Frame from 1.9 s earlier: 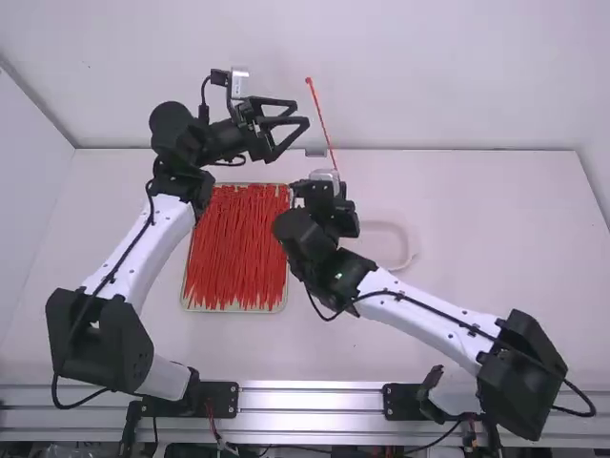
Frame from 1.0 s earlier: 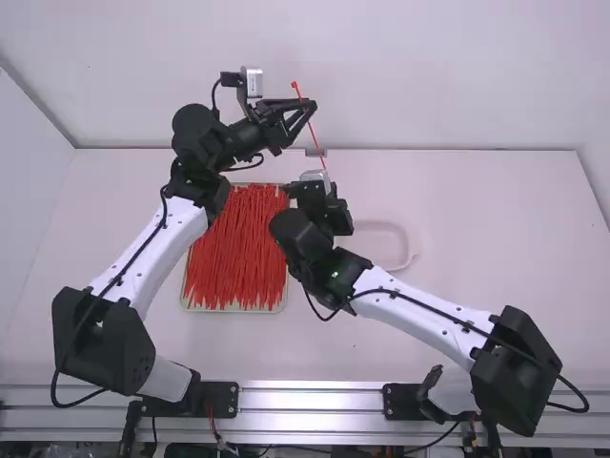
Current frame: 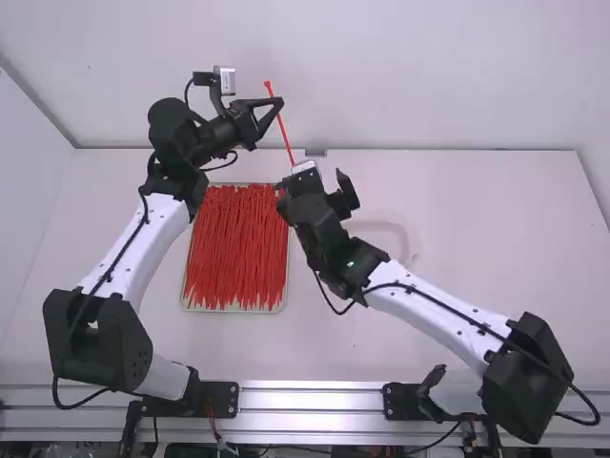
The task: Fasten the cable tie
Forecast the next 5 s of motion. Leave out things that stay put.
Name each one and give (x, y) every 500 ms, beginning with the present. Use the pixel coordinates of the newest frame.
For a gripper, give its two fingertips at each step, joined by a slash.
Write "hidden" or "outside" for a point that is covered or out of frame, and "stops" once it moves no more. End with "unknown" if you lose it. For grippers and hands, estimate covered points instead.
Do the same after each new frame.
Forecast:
red cable tie: (287, 145) (283, 155) (286, 165) (289, 165) (290, 158) (292, 153) (298, 152) (308, 156) stops
robot's left gripper: (281, 100)/(281, 100) (276, 108)/(276, 108) (291, 127)/(291, 127) (295, 132)/(295, 132) (292, 121)/(292, 121) (291, 116)/(291, 116) (293, 98)/(293, 98) (315, 114)/(315, 114) (313, 103)/(314, 119) (311, 102)/(312, 117) (310, 100)/(312, 111)
robot's right gripper: (294, 187)/(337, 171) (316, 176)/(357, 150) (338, 187)/(354, 146) (335, 193)/(339, 149) (314, 192)/(321, 149) (301, 199)/(306, 165) (294, 208)/(297, 180) (301, 183)/(301, 183) stops

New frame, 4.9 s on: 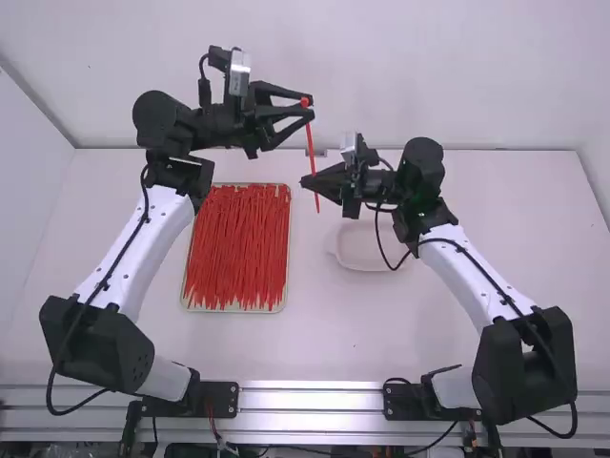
red cable tie: (311, 156) (311, 154) (311, 155) (303, 165) (292, 174) (287, 174) (286, 182) (286, 192) (289, 202) stops
robot's left gripper: (310, 99)/(312, 112) (311, 104)/(311, 104) (311, 104)/(311, 104) (301, 109)/(301, 109) (298, 123)/(298, 123) (292, 124)/(292, 124) (289, 129)/(289, 129) (290, 134)/(290, 134) (290, 146)/(290, 146) stops
robot's right gripper: (303, 182)/(303, 182) (303, 182)/(303, 182) (303, 182)/(303, 182) (308, 198)/(315, 157) (322, 188)/(332, 149) (331, 186)/(343, 141) (313, 201)/(319, 149) (310, 210)/(311, 161) (312, 227)/(310, 187) (305, 240)/(301, 210) (297, 245)/(294, 228)

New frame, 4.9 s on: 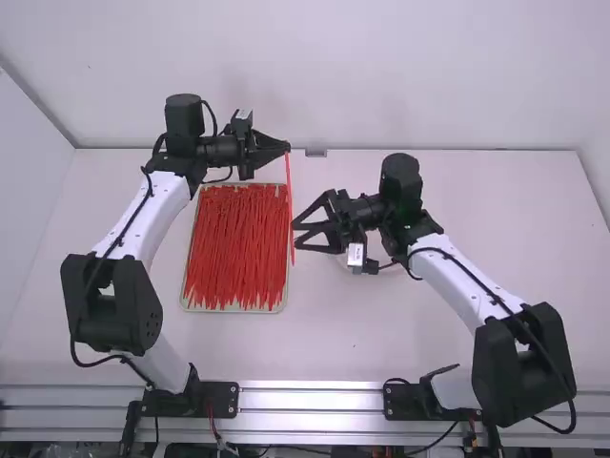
red cable tie: (290, 206) (291, 206) (292, 206) (293, 207) (293, 208) (293, 208) (293, 206) (293, 198) (293, 194) (290, 173) (287, 162)
robot's left gripper: (290, 147)/(290, 147) (291, 149)/(291, 149) (292, 153)/(292, 153) (292, 153)/(292, 153) (292, 153)/(292, 153) (292, 153)/(292, 153) (291, 152)/(291, 152) (291, 151)/(291, 151) (291, 151)/(291, 151) (292, 136)/(292, 136) (293, 122)/(293, 122)
robot's right gripper: (297, 245)/(294, 227) (293, 245)/(292, 234) (290, 243)/(290, 242) (289, 241)/(289, 241) (288, 238)/(288, 238) (287, 235)/(287, 235) (287, 233)/(287, 233) (285, 223)/(285, 223) (285, 225)/(285, 225) (284, 186)/(284, 186) (275, 184)/(275, 184)

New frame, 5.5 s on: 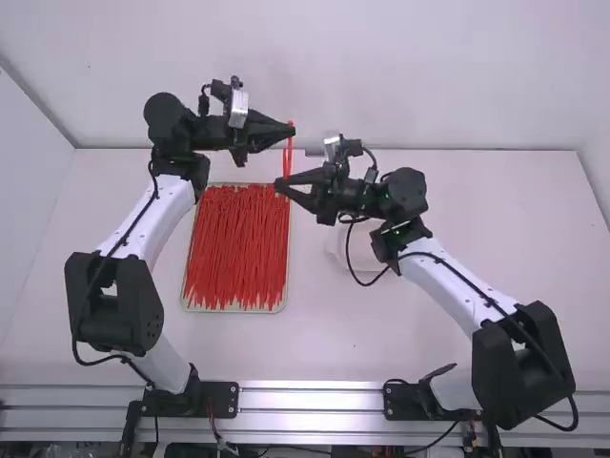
red cable tie: (288, 163) (291, 160) (290, 160) (291, 161) (292, 162) (293, 162) (295, 160) (296, 158) (299, 158) (303, 160) (301, 163)
robot's left gripper: (294, 130)/(294, 130) (293, 131)/(293, 131) (293, 132)/(293, 132) (296, 133)/(296, 133) (299, 140)/(299, 140) (299, 141)/(299, 141) (299, 142)/(299, 142) (299, 142)/(299, 142) (305, 143)/(305, 143) (309, 152)/(309, 152) (307, 154)/(307, 154)
robot's right gripper: (277, 185)/(277, 185) (284, 174)/(284, 174) (281, 169)/(281, 169) (282, 167)/(282, 167) (280, 172)/(280, 172) (284, 169)/(284, 169) (285, 165)/(285, 165) (289, 159)/(289, 159) (293, 157)/(293, 157) (297, 159)/(297, 159) (298, 160)/(299, 158)

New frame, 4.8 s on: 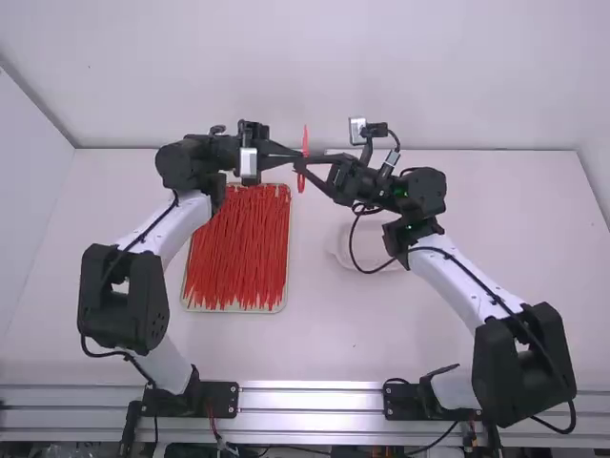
red cable tie: (303, 163) (298, 163) (301, 171) (317, 185) (316, 186) (315, 186) (318, 189) (309, 187) (301, 174) (304, 173) (307, 173)
robot's left gripper: (308, 158)/(308, 158) (303, 153)/(303, 153) (308, 159)/(308, 159) (323, 176)/(323, 176) (323, 178)/(323, 178) (323, 178)/(323, 178) (325, 181)/(325, 181) (320, 183)/(320, 183) (303, 163)/(303, 163) (311, 163)/(311, 163) (311, 165)/(311, 165)
robot's right gripper: (297, 163)/(297, 162) (316, 145)/(318, 143) (314, 144)/(317, 142) (310, 147)/(311, 146) (312, 150)/(312, 150) (315, 152)/(315, 152) (332, 146)/(332, 146) (341, 141)/(343, 137) (334, 151)/(335, 148) (317, 152)/(317, 150) (317, 149)/(317, 147)

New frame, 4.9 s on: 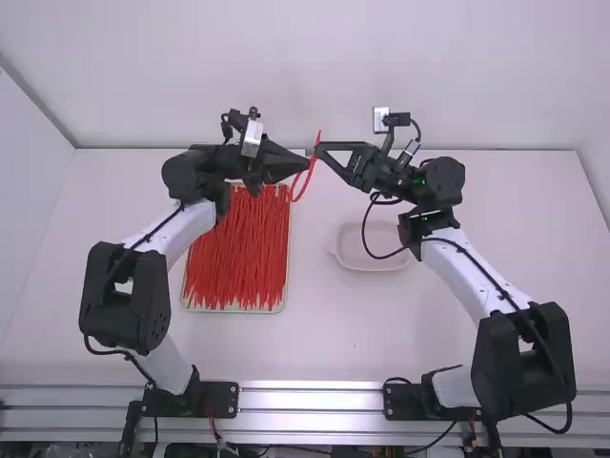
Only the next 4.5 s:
red cable tie: (306, 173) (309, 175) (315, 173) (325, 166) (335, 161) (344, 157) (319, 163) (313, 144) (318, 132) (324, 129)
robot's left gripper: (311, 164)/(311, 164) (313, 167)/(313, 167) (318, 164)/(318, 164) (319, 172)/(319, 172) (319, 182)/(319, 182) (318, 187)/(318, 187) (306, 189)/(306, 189) (298, 172)/(298, 172) (308, 161)/(308, 161) (309, 161)/(309, 161)
robot's right gripper: (317, 149)/(318, 147) (314, 148)/(314, 148) (324, 145)/(324, 145) (343, 138)/(343, 138) (365, 130)/(365, 130) (373, 124)/(373, 124) (388, 121)/(386, 114) (352, 145)/(354, 144) (316, 155)/(319, 151) (314, 153)/(315, 148)

